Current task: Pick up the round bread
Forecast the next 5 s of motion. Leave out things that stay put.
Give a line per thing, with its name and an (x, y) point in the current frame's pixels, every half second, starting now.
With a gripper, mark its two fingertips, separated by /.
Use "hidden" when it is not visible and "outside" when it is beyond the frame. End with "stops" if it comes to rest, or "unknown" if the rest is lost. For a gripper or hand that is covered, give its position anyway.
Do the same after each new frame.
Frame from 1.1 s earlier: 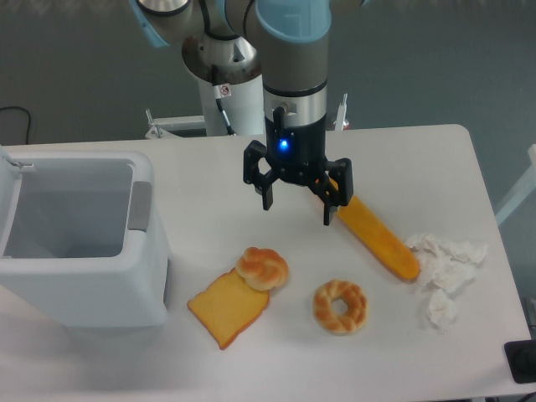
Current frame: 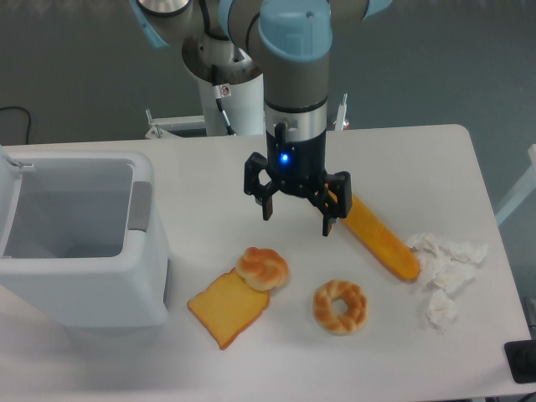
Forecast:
gripper: (325, 231)/(271, 217) (314, 247)/(262, 230) (292, 260)/(248, 235) (279, 271)/(239, 244) (277, 274)/(238, 247) (283, 274)/(244, 249) (286, 272)/(248, 248) (284, 275)/(246, 252) (282, 283)/(243, 261) stops

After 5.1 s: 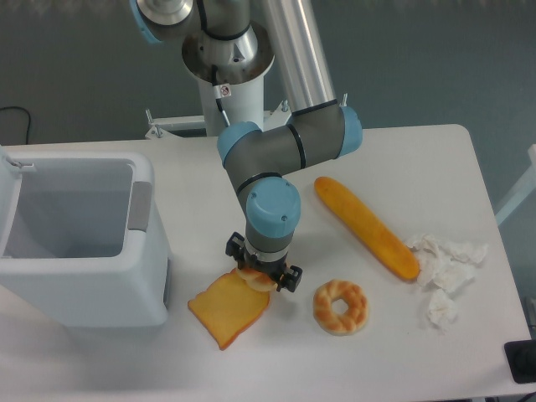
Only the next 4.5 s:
round knotted bread roll: (262, 268) (264, 269) (265, 271) (269, 274) (279, 275) (297, 256) (313, 228) (328, 194) (332, 187) (337, 179)
gripper: (279, 286)/(243, 265) (278, 285)/(249, 268) (270, 281)/(257, 273) (265, 278)/(263, 277) (277, 288)/(275, 287) (294, 266)/(292, 264) (303, 226)/(299, 223) (323, 190)/(320, 188) (328, 180)/(324, 178) (327, 181)/(324, 178)

